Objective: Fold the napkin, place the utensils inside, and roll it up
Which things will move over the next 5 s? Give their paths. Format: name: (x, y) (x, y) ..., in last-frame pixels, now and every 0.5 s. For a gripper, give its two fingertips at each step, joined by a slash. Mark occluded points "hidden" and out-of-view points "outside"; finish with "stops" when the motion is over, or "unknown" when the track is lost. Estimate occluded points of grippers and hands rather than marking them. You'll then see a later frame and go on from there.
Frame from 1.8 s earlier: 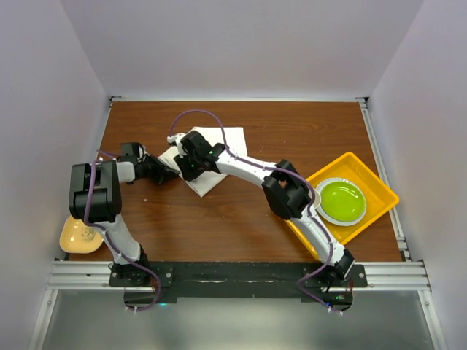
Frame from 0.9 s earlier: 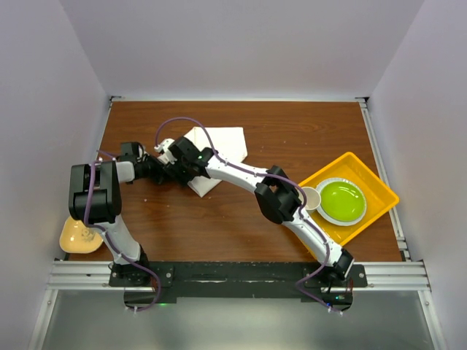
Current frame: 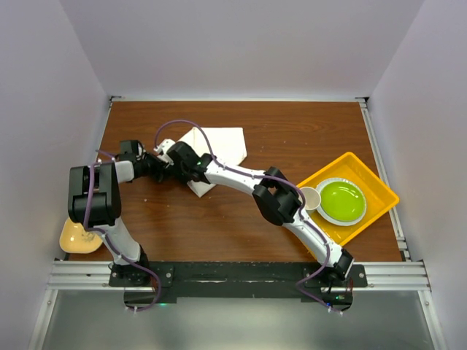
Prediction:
white cloth napkin: (207, 155) (205, 156) (206, 155) (214, 157) (217, 157) (219, 157) (220, 156) stops
robot's left gripper: (179, 170)/(179, 170) (179, 169)/(179, 169) (172, 160)/(174, 156) (167, 156)/(168, 154) (193, 164)/(193, 164) (200, 165)/(200, 165) stops
robot's right gripper: (181, 178)/(188, 170) (185, 174)/(185, 174) (185, 174)/(185, 174) (195, 175)/(195, 175) (200, 174)/(200, 174) (202, 174)/(202, 174) (199, 170)/(205, 172) (205, 171)/(219, 167) (210, 183)/(222, 174) (223, 181)/(230, 176) (229, 179)/(230, 179)

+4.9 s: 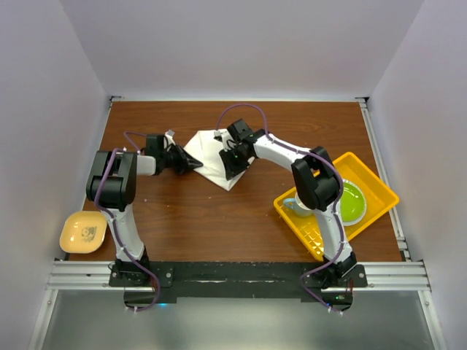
white cloth napkin: (222, 155) (222, 155) (222, 155) (222, 155) (222, 155) (222, 155) (219, 156) (218, 159) (219, 161) (219, 162) (220, 166)
robot's left gripper: (201, 165)/(201, 165) (202, 165)/(202, 165) (202, 165)/(202, 165) (202, 165)/(202, 165) (202, 165)/(202, 165) (202, 165)/(202, 165) (193, 161)/(196, 158) (177, 168)/(187, 158) (195, 175)/(202, 165) (198, 173)/(200, 171) (198, 182)/(200, 179)
robot's right gripper: (228, 179)/(230, 178) (227, 180)/(233, 175) (201, 171)/(205, 166) (202, 177)/(205, 172) (204, 180)/(209, 172) (207, 178)/(209, 174) (204, 175)/(205, 175) (204, 176)/(204, 176) (204, 177)/(204, 177) (205, 177)/(206, 177) (206, 184)/(216, 179)

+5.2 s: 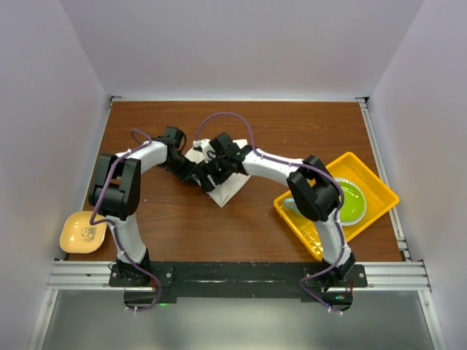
robot's left gripper: (198, 183)/(200, 181) (199, 187)/(201, 184) (198, 187)/(200, 184) (174, 177)/(184, 165) (192, 185)/(205, 171) (195, 186)/(204, 174) (189, 186)/(196, 175) (196, 185)/(200, 178) (200, 183)/(201, 182) (200, 187)/(201, 186) (200, 188)/(200, 187)
robot's right gripper: (203, 191)/(213, 182) (199, 193)/(208, 180) (202, 186)/(203, 185) (198, 186)/(199, 185) (202, 183)/(202, 184) (203, 184)/(203, 184) (203, 184)/(204, 185) (204, 185)/(204, 185) (204, 186)/(209, 186) (198, 200)/(208, 189) (204, 190)/(205, 189)

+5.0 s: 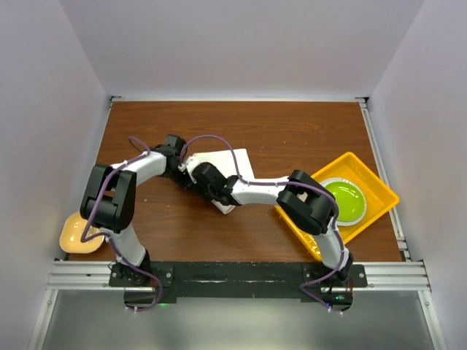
robot's left gripper: (200, 188)/(201, 187) (179, 180)/(186, 171) (196, 181)/(203, 172) (200, 185)/(207, 176) (201, 183)/(209, 173) (207, 178)/(208, 176) (209, 178)/(210, 178) (208, 180)/(209, 179) (192, 179)/(200, 170) (199, 181)/(207, 171) (203, 176)/(204, 175)
robot's right gripper: (204, 190)/(205, 189) (207, 186)/(208, 185) (211, 183)/(212, 183) (212, 183)/(212, 183) (212, 183)/(212, 183) (212, 182)/(213, 183) (208, 193)/(220, 182) (215, 185)/(218, 181) (210, 181)/(211, 181) stops

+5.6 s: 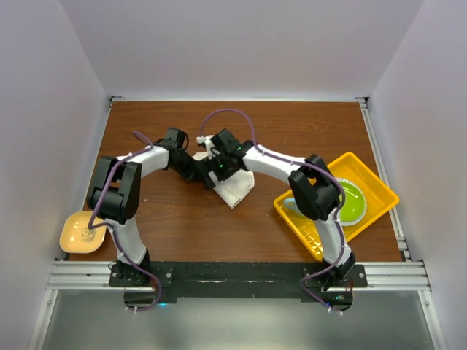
robot's left gripper: (204, 178)/(205, 176) (204, 180)/(205, 178) (197, 183)/(203, 175) (196, 182)/(204, 172) (202, 181)/(206, 175) (203, 181)/(207, 175) (203, 181)/(207, 176) (194, 179)/(200, 171) (194, 173)/(201, 165) (205, 178)/(211, 171) (208, 175)/(211, 172)
robot's right gripper: (206, 188)/(222, 176) (206, 192)/(221, 176) (209, 184)/(210, 184) (212, 184)/(213, 184) (214, 185)/(215, 185) (209, 190)/(222, 180) (209, 186)/(219, 175) (212, 180)/(212, 180) (218, 179)/(218, 179) (220, 180)/(220, 180) (217, 181)/(224, 180)

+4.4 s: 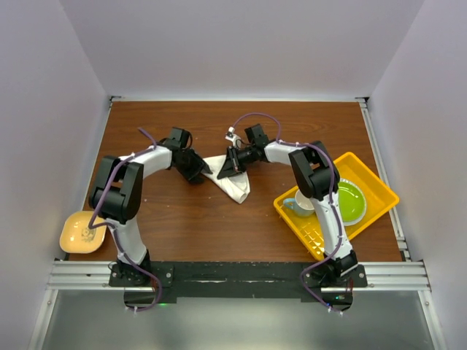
robot's left gripper: (203, 180)/(211, 173) (208, 175)/(211, 172) (208, 176)/(210, 173) (206, 176)/(208, 174) (206, 175)/(208, 172) (193, 177)/(200, 169) (201, 163)/(203, 160) (207, 169)/(207, 169) stops
robot's right gripper: (219, 180)/(219, 180) (218, 180)/(223, 179) (215, 189)/(228, 179) (213, 184)/(222, 175) (215, 181)/(215, 180) (208, 184)/(208, 184) (219, 181)/(220, 181) (219, 180)/(222, 180) (232, 183)/(240, 181) (240, 186)/(246, 183) (212, 184)/(223, 171)

